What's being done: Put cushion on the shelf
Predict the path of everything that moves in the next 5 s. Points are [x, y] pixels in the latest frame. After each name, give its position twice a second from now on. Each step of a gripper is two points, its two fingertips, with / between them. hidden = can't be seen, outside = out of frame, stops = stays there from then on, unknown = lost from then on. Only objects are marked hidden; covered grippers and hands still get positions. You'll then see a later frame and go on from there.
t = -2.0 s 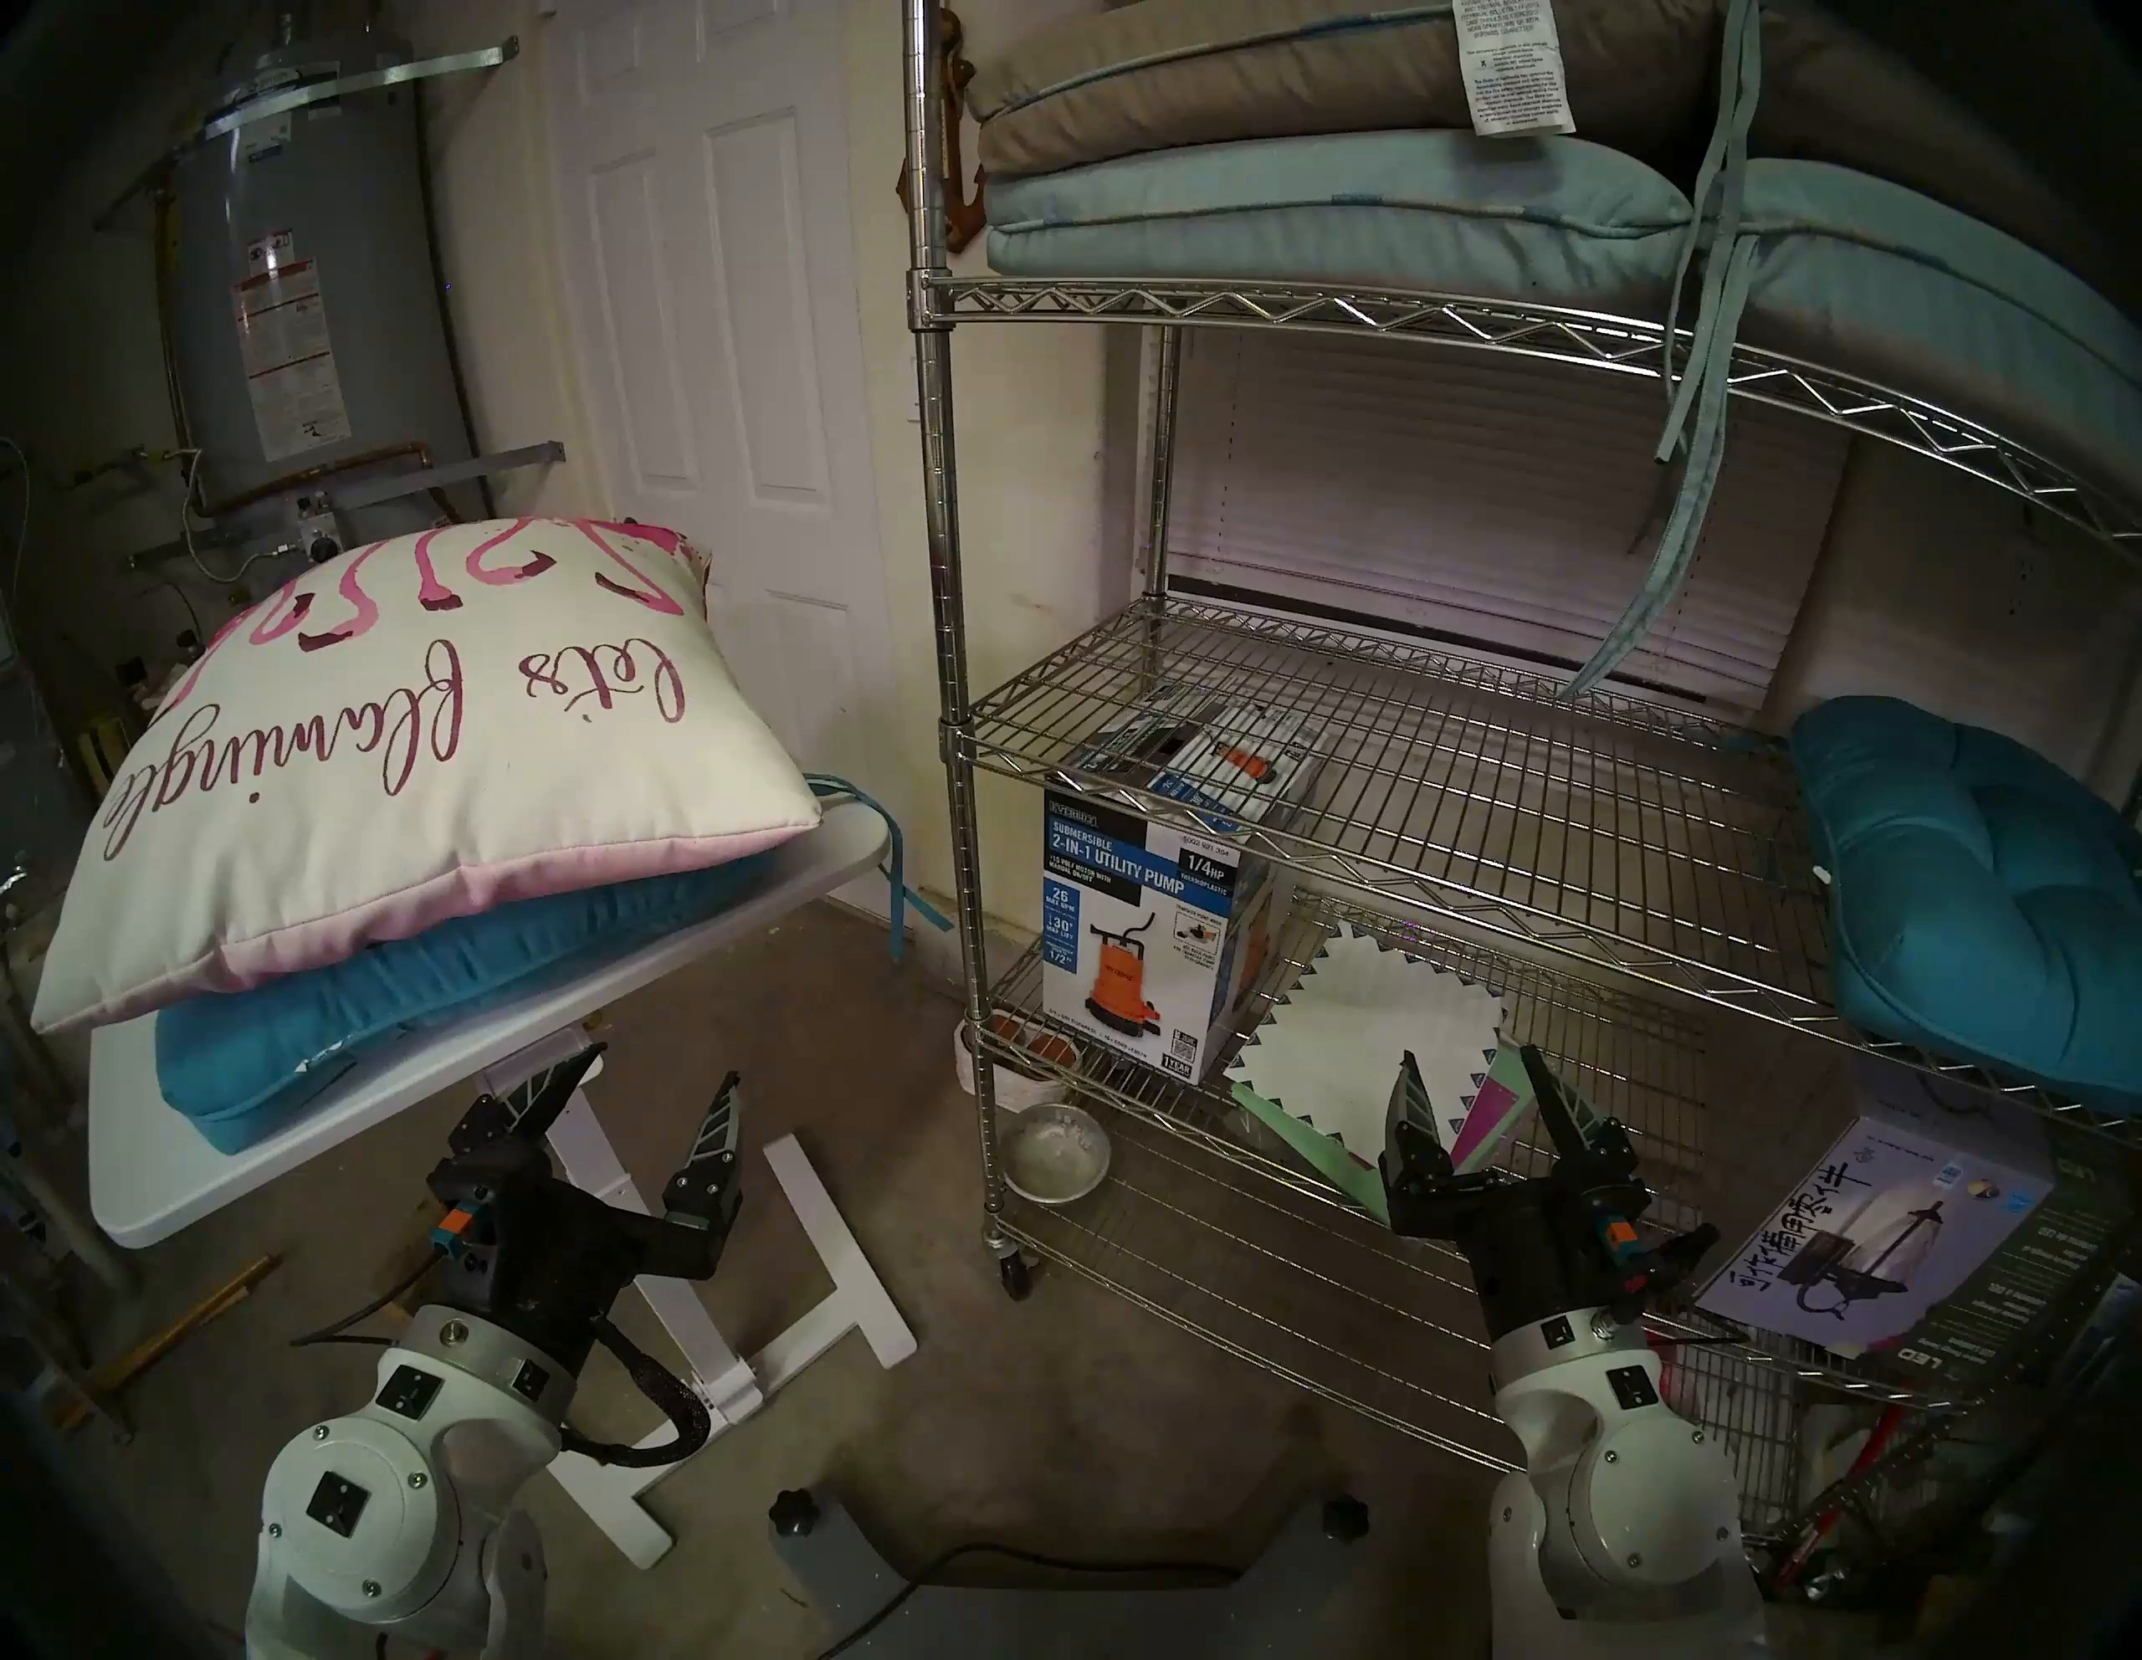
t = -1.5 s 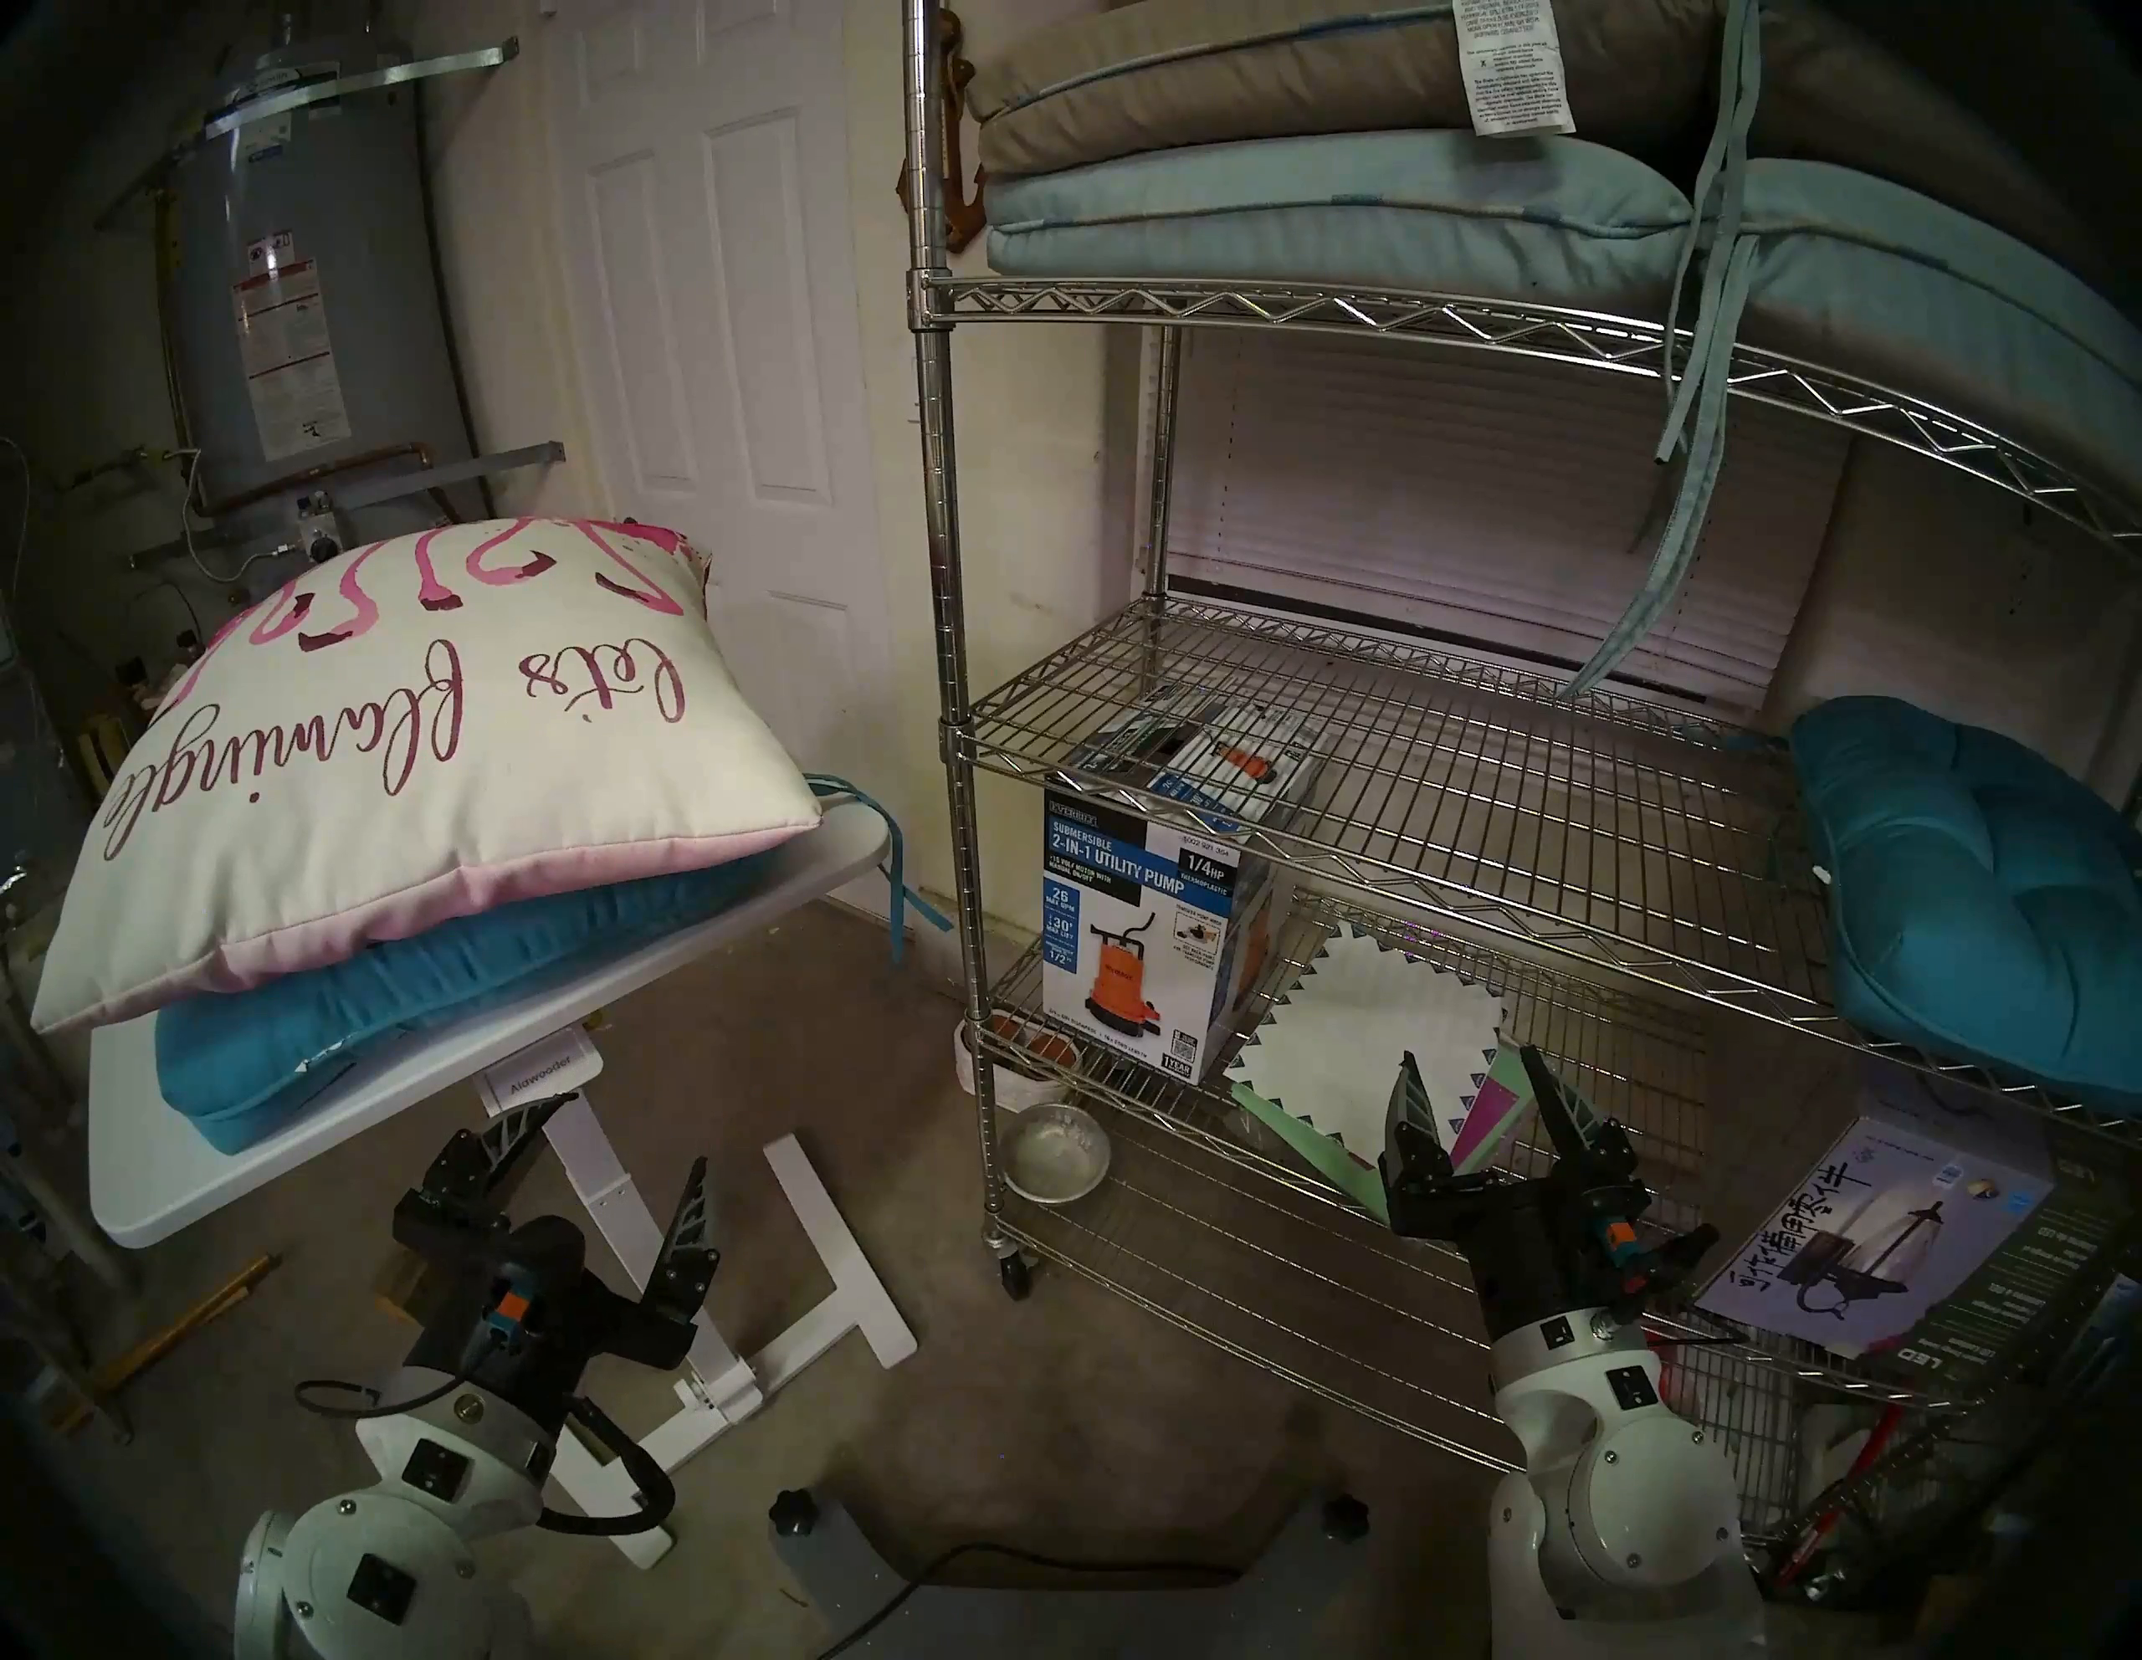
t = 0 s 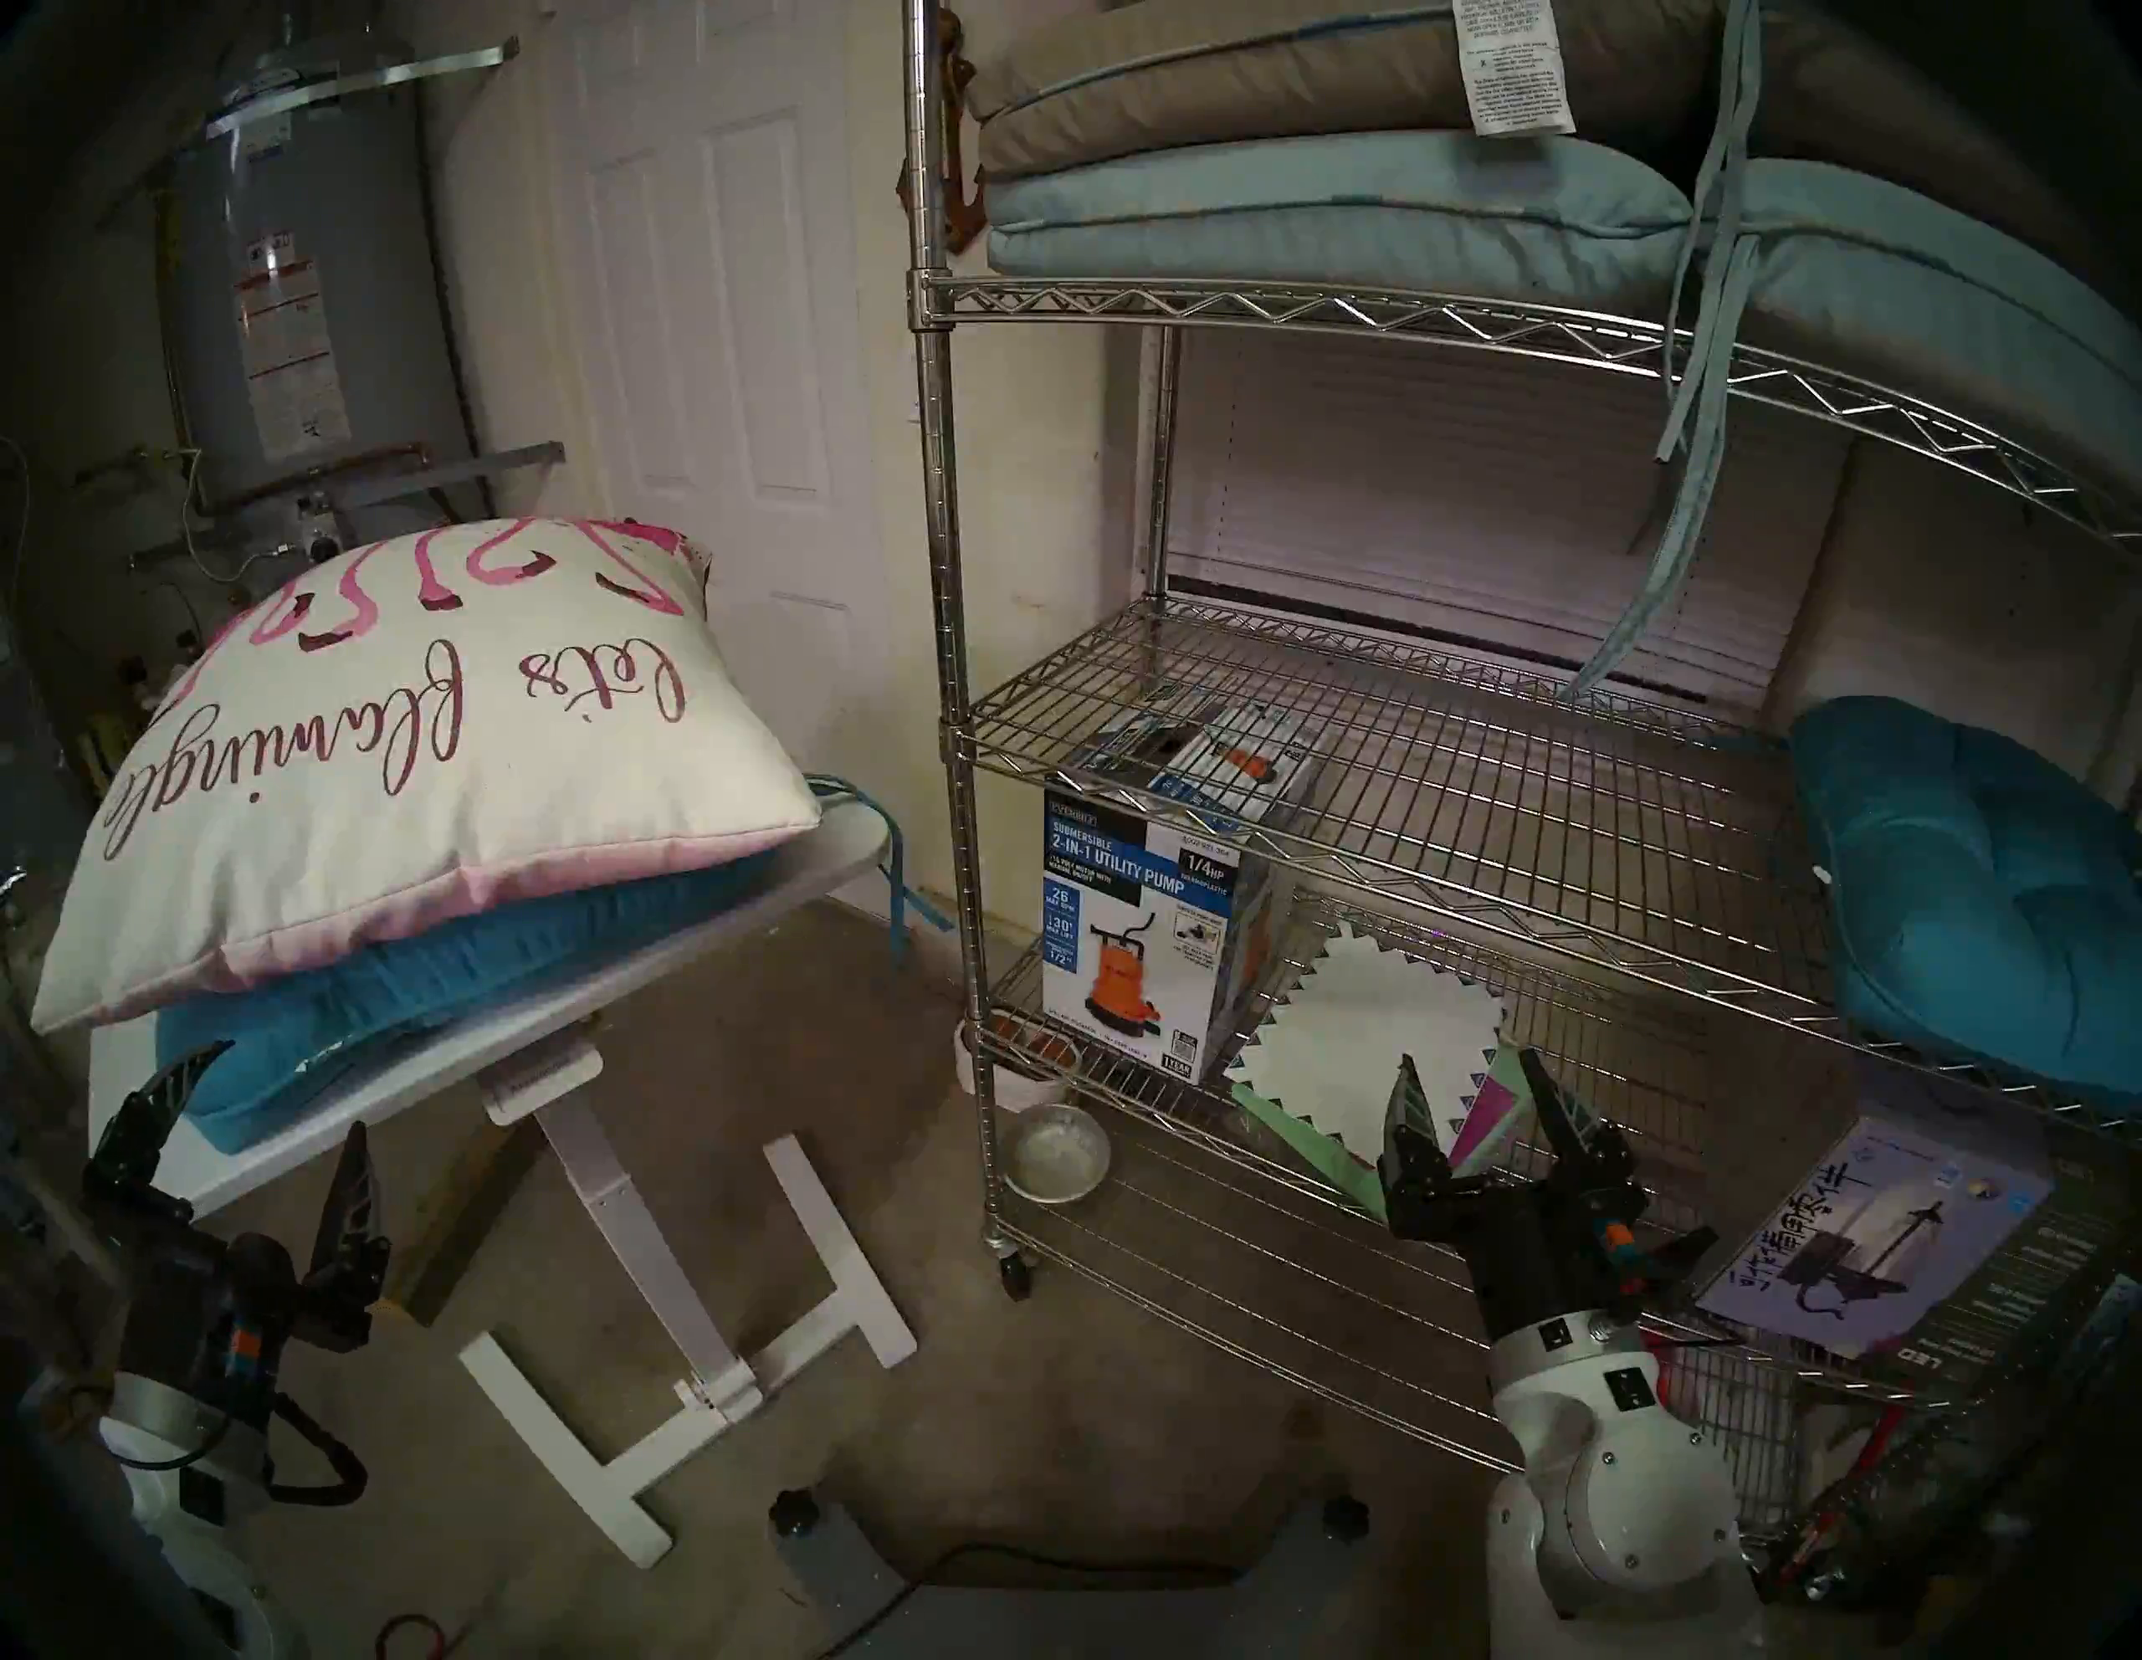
robot's left gripper: [222, 1050]/[352, 1129] [145, 1008]/[232, 1099] outside outside/[171, 1046] outside/[152, 1030] outside/[166, 998] [133, 900]/[171, 1009] [133, 897]/[170, 1005] [133, 893]/[170, 1002] [133, 895]/[171, 1003] outside/[155, 998]

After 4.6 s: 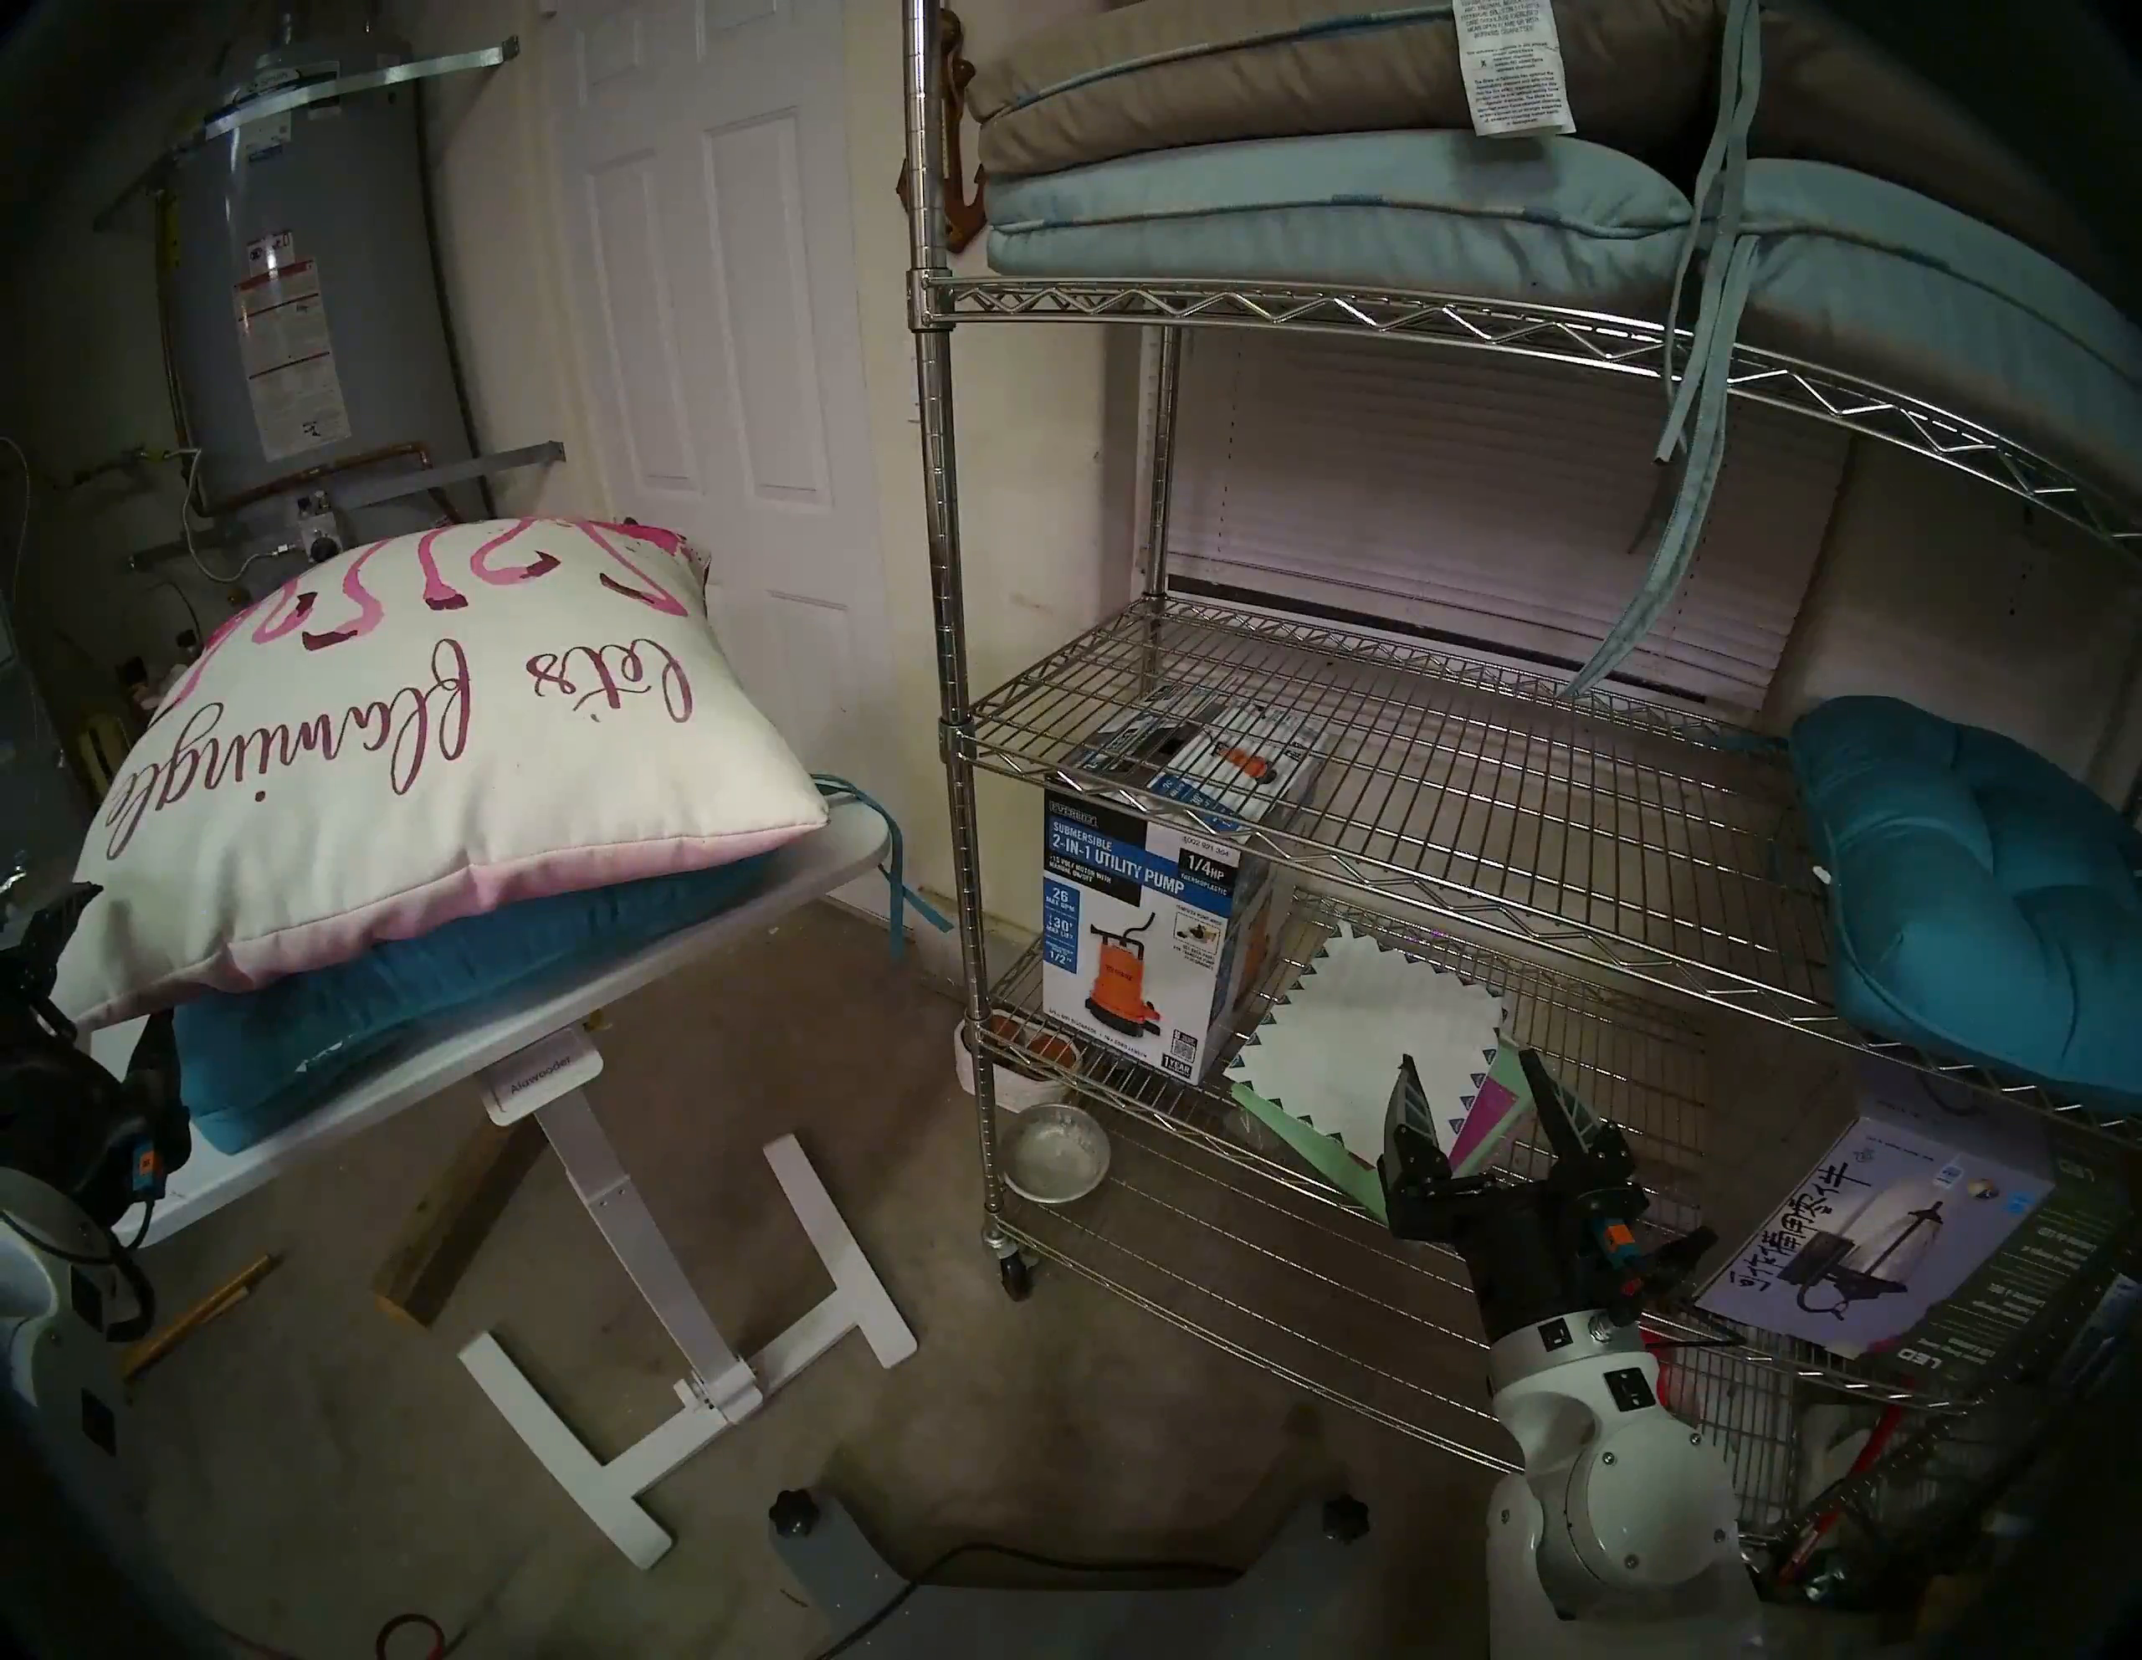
robot's left gripper: [133, 894]/[172, 1003] outside/[154, 995] [133, 861]/[154, 972] stops
robot's right gripper: [1518, 1062]/[1405, 1061] [1518, 1062]/[1405, 1061] [1518, 1062]/[1405, 1061] [1479, 1043]/[1361, 1053] [1404, 993]/[1274, 1027] [1284, 953]/[1143, 1019] [1200, 876]/[1049, 960] [1140, 808]/[980, 889] [1035, 791]/[875, 880] [857, 794]/[748, 902] [737, 833]/[684, 938]

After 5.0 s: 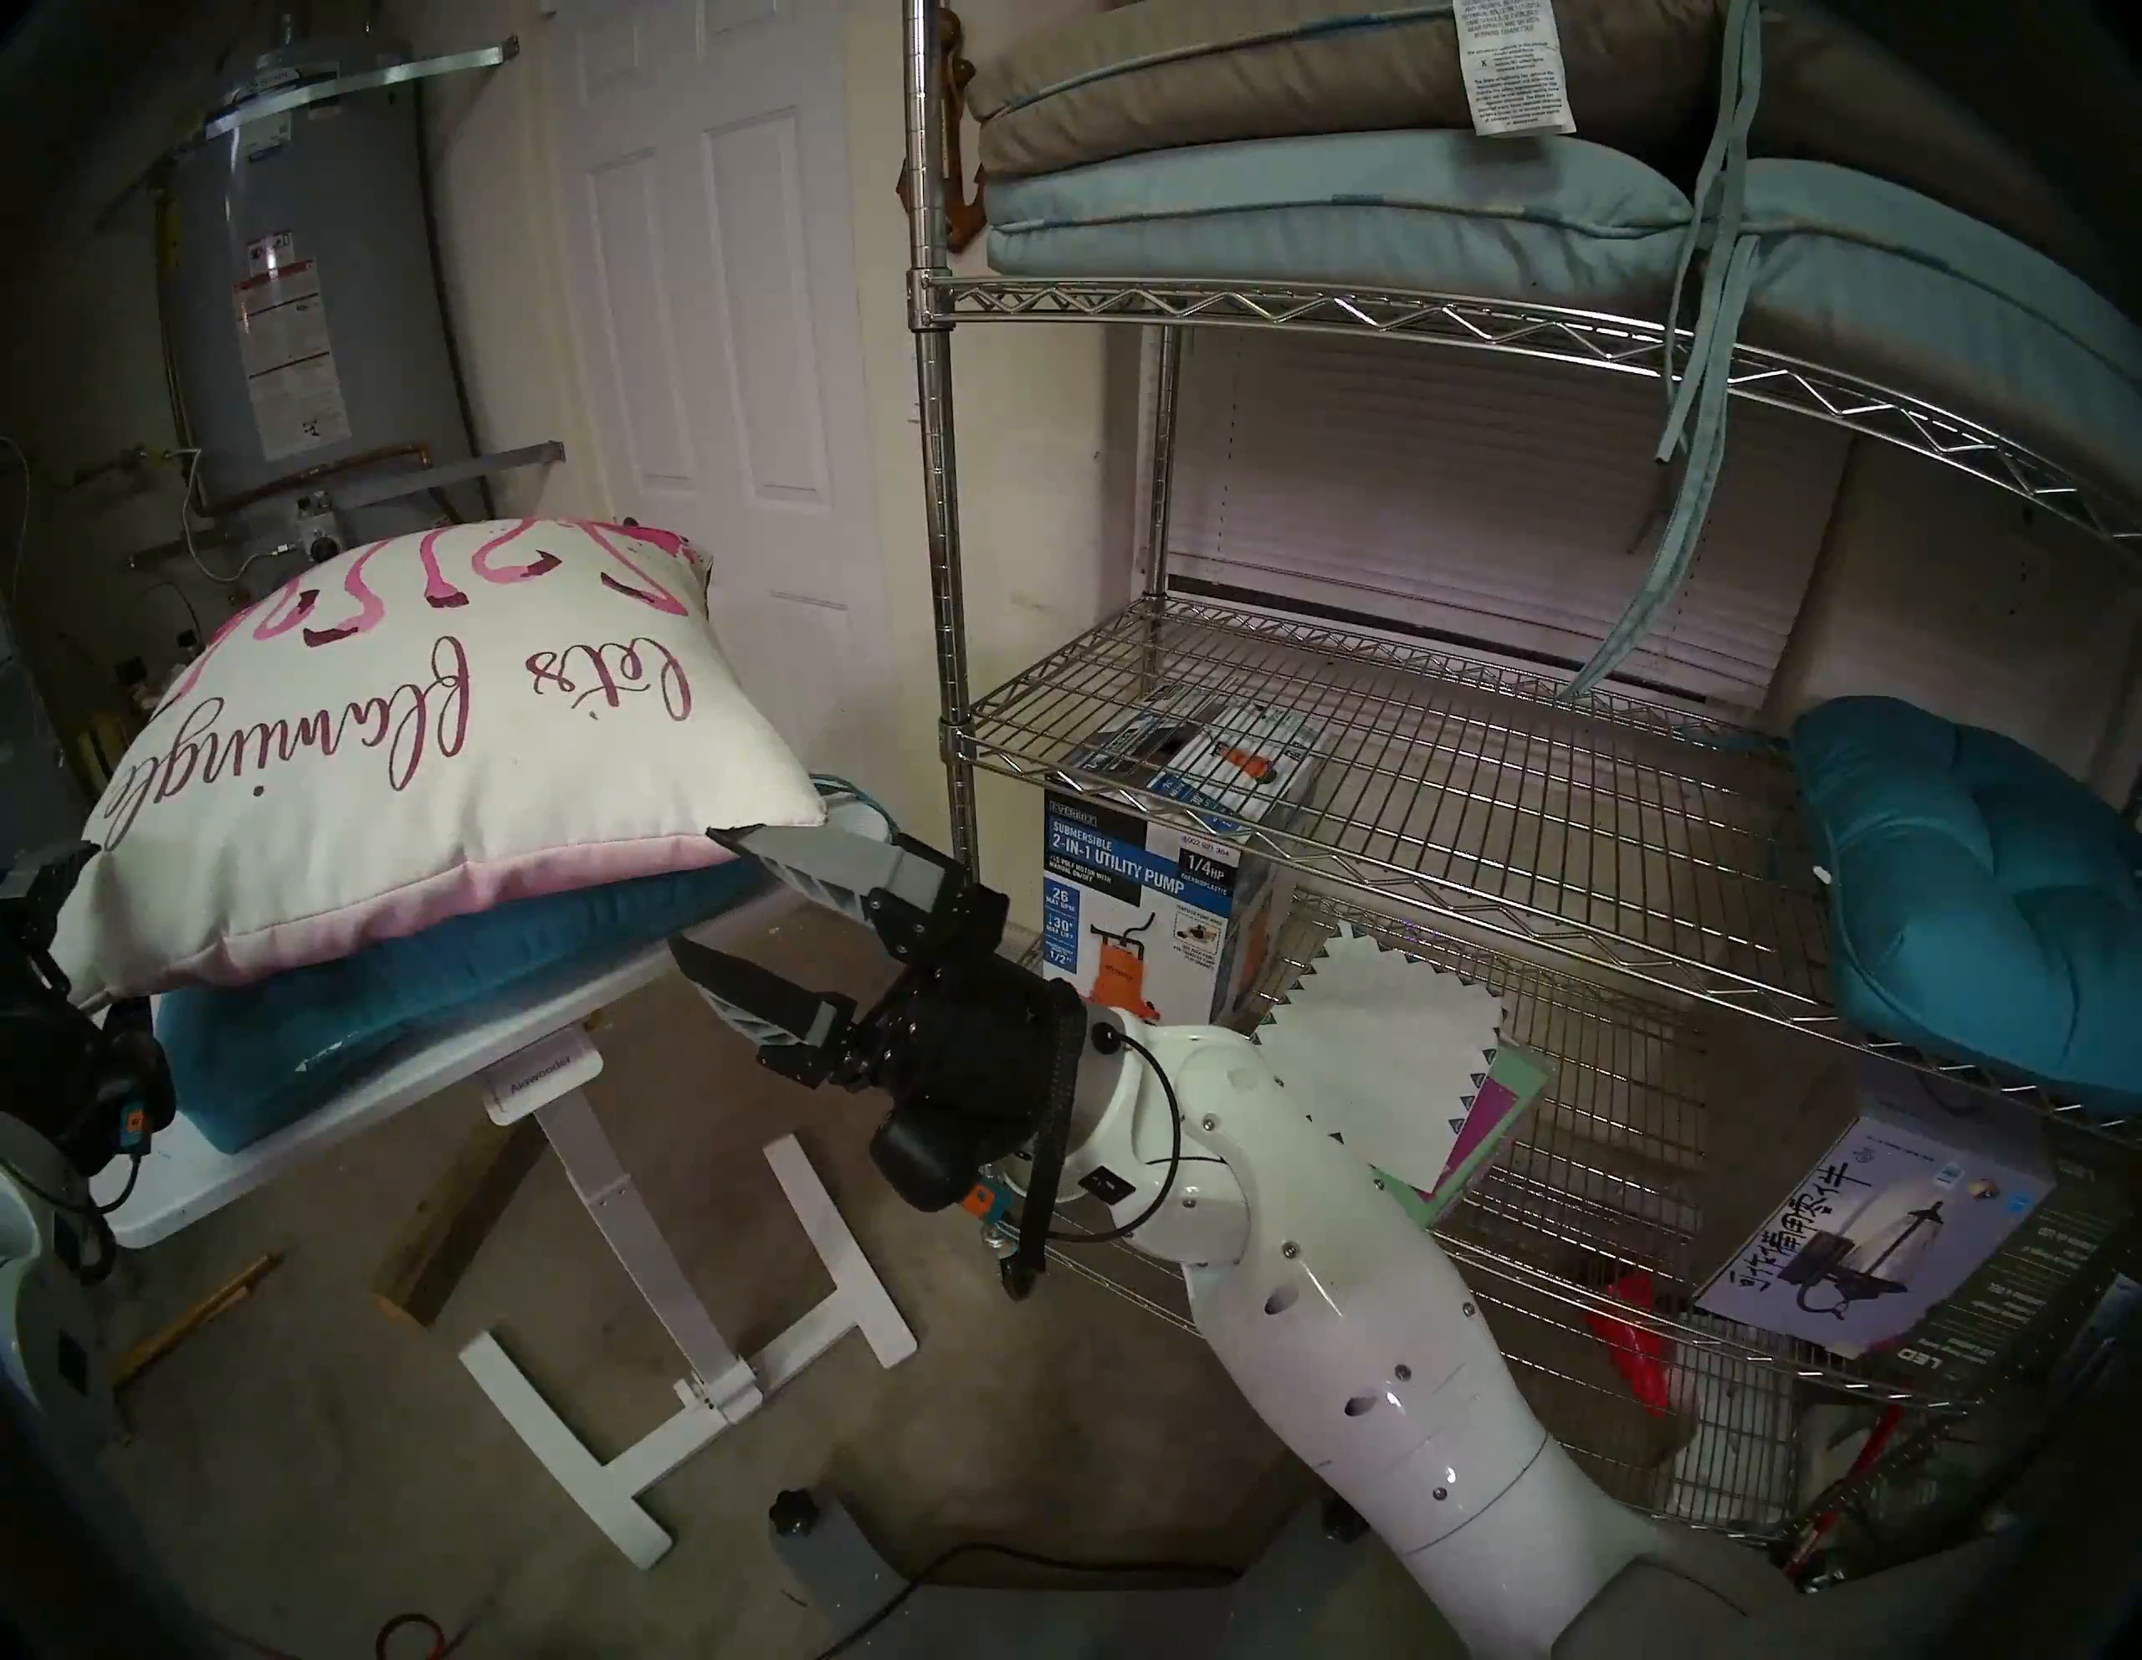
robot's right gripper: [737, 833]/[684, 938] [708, 767]/[675, 866] [656, 752]/[634, 850] [649, 754]/[630, 852] [683, 828]/[685, 909] [727, 756]/[726, 836] [687, 730]/[687, 812] [655, 746]/[658, 829] [632, 730]/[635, 813] [625, 755]/[625, 769] [622, 768]/[622, 781]

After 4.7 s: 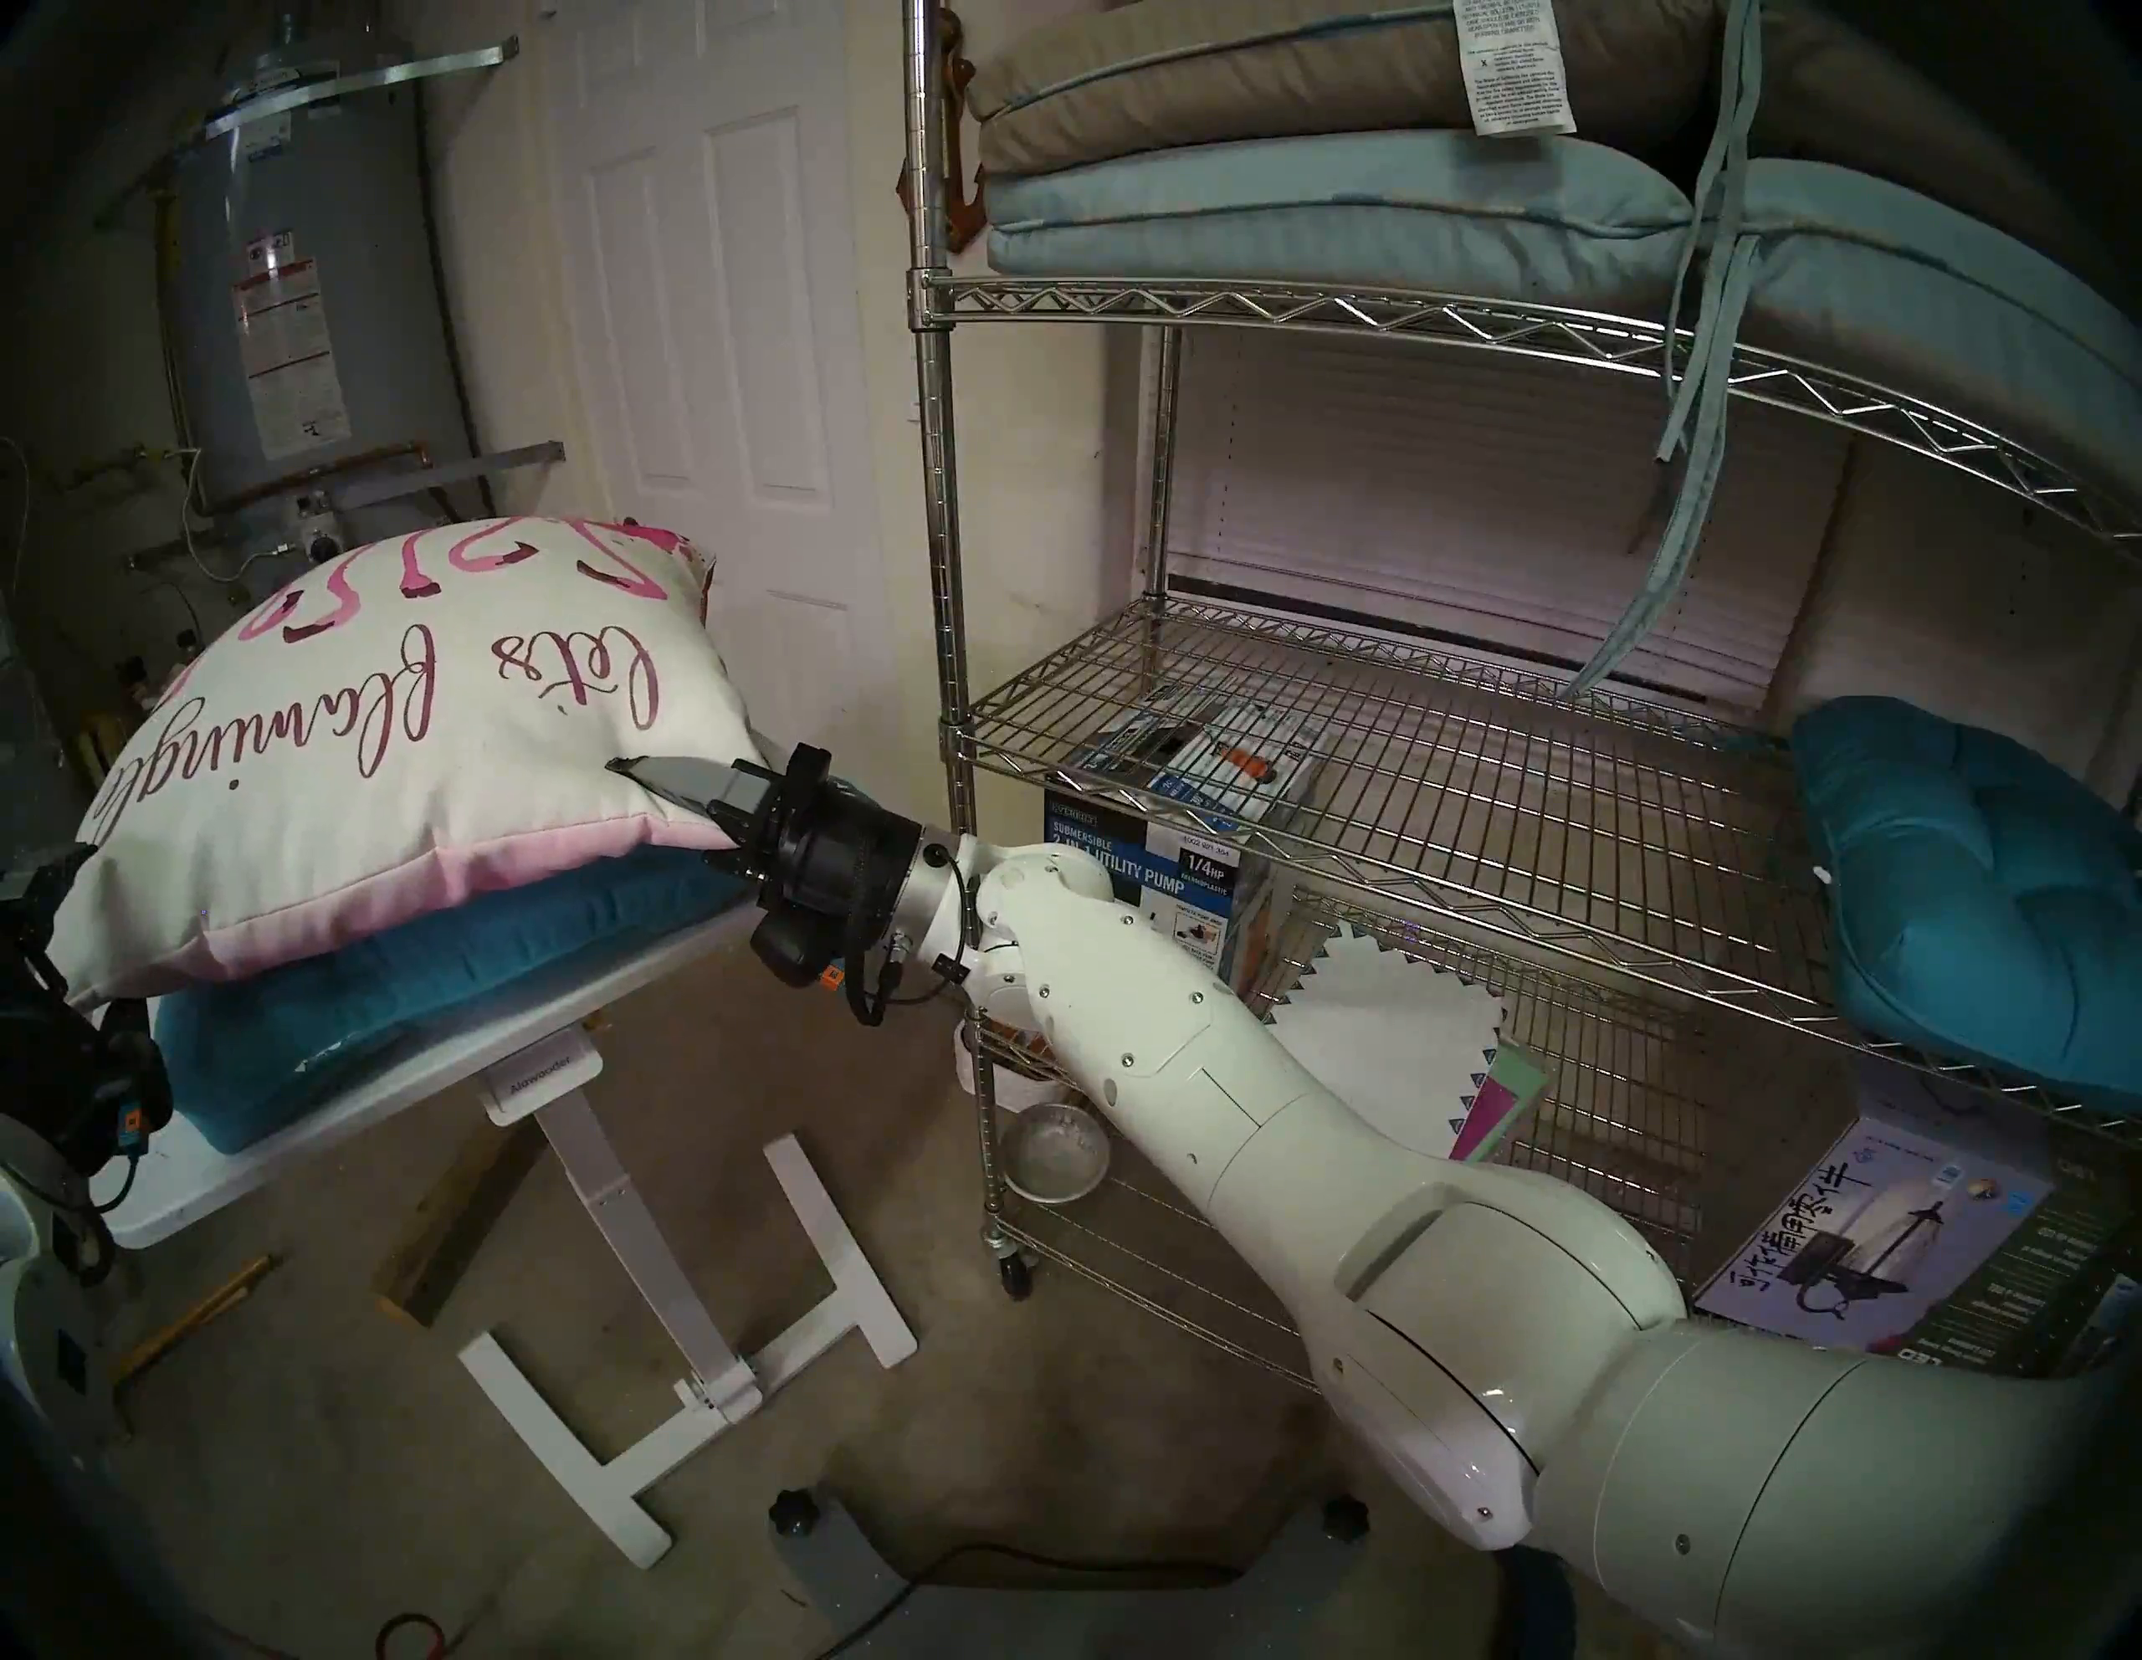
white and pink flamingo cushion: [415, 736] [413, 736] [416, 734] [442, 719] [485, 701] [519, 697] [550, 693] [580, 688] [651, 678] [743, 669] [840, 656]
robot's left gripper: [133, 855]/[154, 965] [133, 856]/[154, 967] [139, 909]/[141, 918] [153, 858]/[156, 867] [223, 780]/[228, 791] [259, 739]/[264, 750] [228, 710]/[233, 721] [228, 659]/[234, 670] [253, 585]/[260, 596] [330, 518]/[339, 530] [411, 450]/[422, 463]
robot's right gripper: [621, 761]/[621, 774] [624, 772]/[623, 784] [627, 774]/[627, 786] [662, 740]/[661, 752] [752, 712]/[749, 723] [765, 720]/[760, 730] [756, 733]/[747, 742] [850, 720]/[839, 729] [973, 683]/[958, 690] [1131, 637]/[1113, 643] [1281, 613]/[1259, 617]

